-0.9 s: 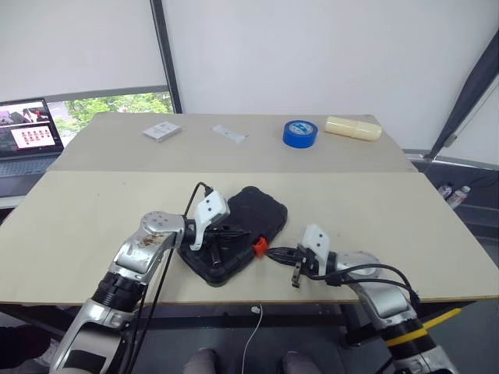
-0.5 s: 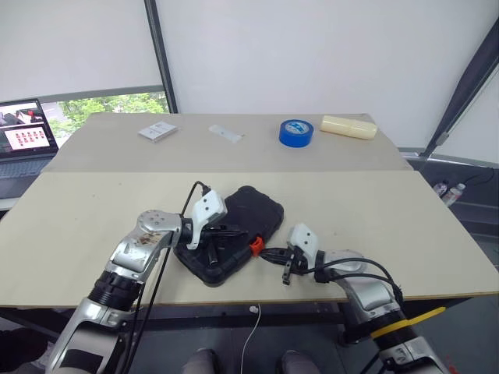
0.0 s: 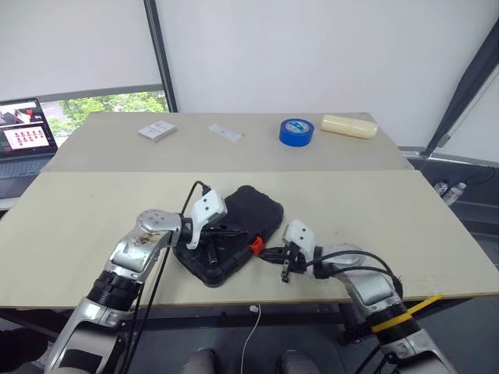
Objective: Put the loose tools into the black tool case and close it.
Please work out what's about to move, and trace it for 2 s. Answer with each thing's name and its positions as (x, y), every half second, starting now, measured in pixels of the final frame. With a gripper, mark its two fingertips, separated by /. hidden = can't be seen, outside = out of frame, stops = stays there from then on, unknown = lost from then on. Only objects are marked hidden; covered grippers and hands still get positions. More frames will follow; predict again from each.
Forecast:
left gripper: (248, 232)/(246, 231) (249, 233)/(247, 231) (246, 233)/(244, 231) (243, 232)/(242, 231) (239, 239)/(232, 237)
right gripper: (258, 252)/(258, 256) (261, 255)/(260, 257) (256, 254)/(256, 257) (251, 253)/(251, 256) (269, 252)/(265, 263)

